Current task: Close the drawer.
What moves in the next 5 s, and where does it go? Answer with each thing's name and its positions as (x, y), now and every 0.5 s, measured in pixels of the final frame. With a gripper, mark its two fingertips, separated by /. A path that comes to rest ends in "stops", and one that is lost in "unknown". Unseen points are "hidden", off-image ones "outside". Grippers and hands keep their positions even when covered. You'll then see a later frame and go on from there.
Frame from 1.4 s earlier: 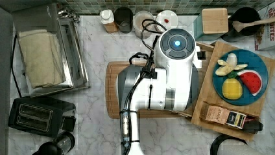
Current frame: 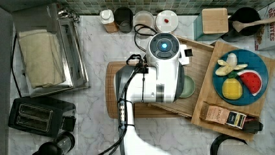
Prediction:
wooden drawer with black handle: (181, 76) (181, 76) (181, 76) (181, 76) (181, 76) (181, 76) (181, 76) (185, 77) (191, 78) (198, 80) (210, 84)
small green bowl: (183, 86) (183, 86) (183, 86) (183, 86) (183, 86) (183, 86) (183, 86) (186, 87) (192, 89) (197, 90) hidden
gripper: (159, 68)/(155, 66) (148, 61)/(144, 59) (137, 62)/(133, 61) (133, 66)/(130, 65) (136, 66)/(132, 66) (137, 66)/(134, 65) (138, 62)/(135, 61) (150, 61)/(146, 61) (155, 63)/(152, 63) (163, 65)/(160, 64) (174, 69)/(171, 68)

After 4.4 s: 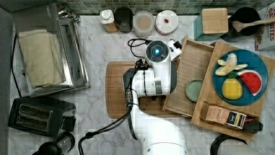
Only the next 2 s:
wooden drawer with black handle: (196, 80) (208, 83) (219, 86) (223, 87) (223, 87)
gripper: (161, 64)/(158, 64) (171, 68)/(168, 68) (186, 72)/(183, 72) (190, 73)/(187, 73) (190, 73)/(187, 73)

